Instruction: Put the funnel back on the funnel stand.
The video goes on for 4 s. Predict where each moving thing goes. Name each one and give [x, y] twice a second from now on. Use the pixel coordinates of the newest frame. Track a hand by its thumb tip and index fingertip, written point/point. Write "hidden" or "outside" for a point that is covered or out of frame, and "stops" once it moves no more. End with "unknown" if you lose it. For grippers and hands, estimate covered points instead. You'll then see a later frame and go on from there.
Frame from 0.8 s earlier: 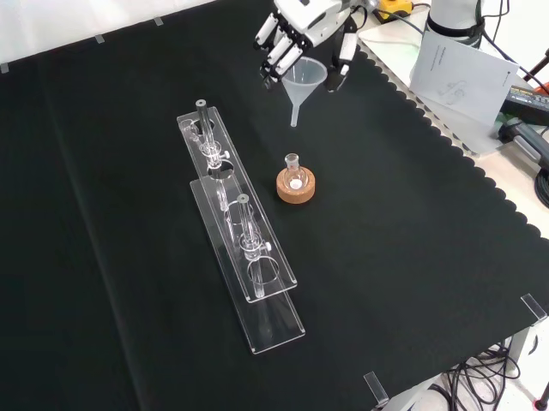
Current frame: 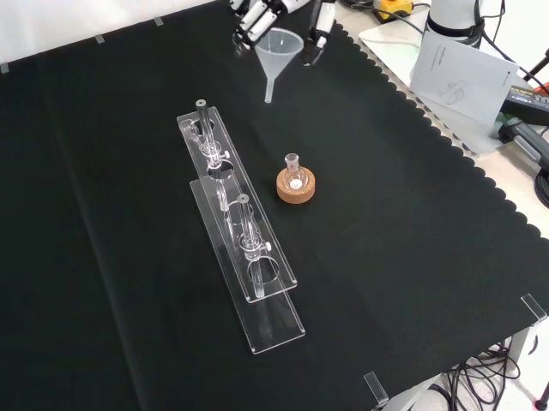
translucent plastic funnel: [277, 56] [248, 57] [220, 57] [209, 68] [200, 78] [201, 89] [201, 99] [203, 105] [199, 114]
five-fingered robot hand: [307, 63]/[241, 53] [279, 65]/[211, 55] [251, 66]/[181, 57] [240, 77]/[170, 69] [232, 88]/[162, 82] [231, 98]/[163, 93] [232, 109]/[165, 106] [237, 110]/[168, 107] [247, 102]/[170, 95]

